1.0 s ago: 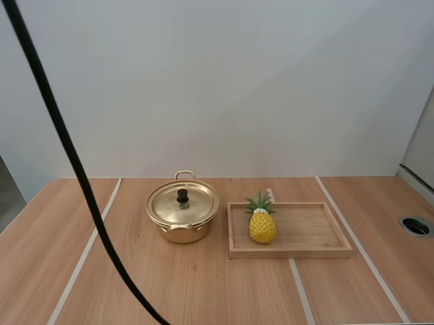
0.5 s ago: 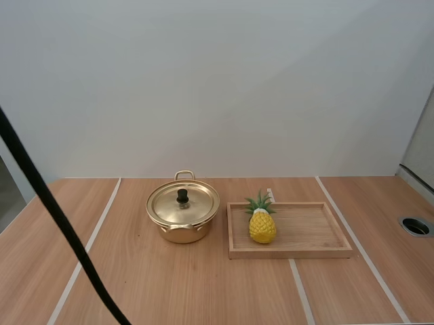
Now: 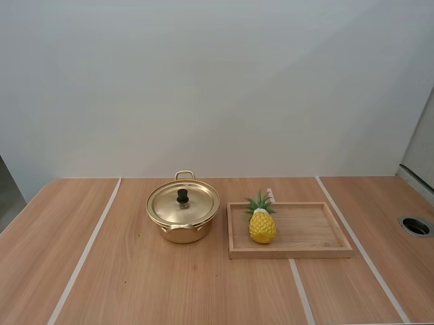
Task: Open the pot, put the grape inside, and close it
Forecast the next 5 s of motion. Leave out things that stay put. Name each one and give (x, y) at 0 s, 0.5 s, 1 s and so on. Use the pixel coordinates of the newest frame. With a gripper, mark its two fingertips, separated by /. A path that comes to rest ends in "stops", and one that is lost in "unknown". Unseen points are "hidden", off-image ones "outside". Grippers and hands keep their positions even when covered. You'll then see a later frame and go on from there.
robot's left gripper: outside outside outside (101, 160)/(101, 160) (113, 195)/(113, 195) (125, 213)/(125, 213) (128, 228)/(128, 228) stops
robot's right gripper: outside outside (386, 67)/(386, 67) (336, 156)/(336, 156) (326, 183)/(326, 183) (314, 220)/(314, 220) (311, 239)/(311, 239) (301, 239)/(322, 239) (296, 251)/(318, 257) (307, 222)/(330, 225) (318, 236)/(318, 236)

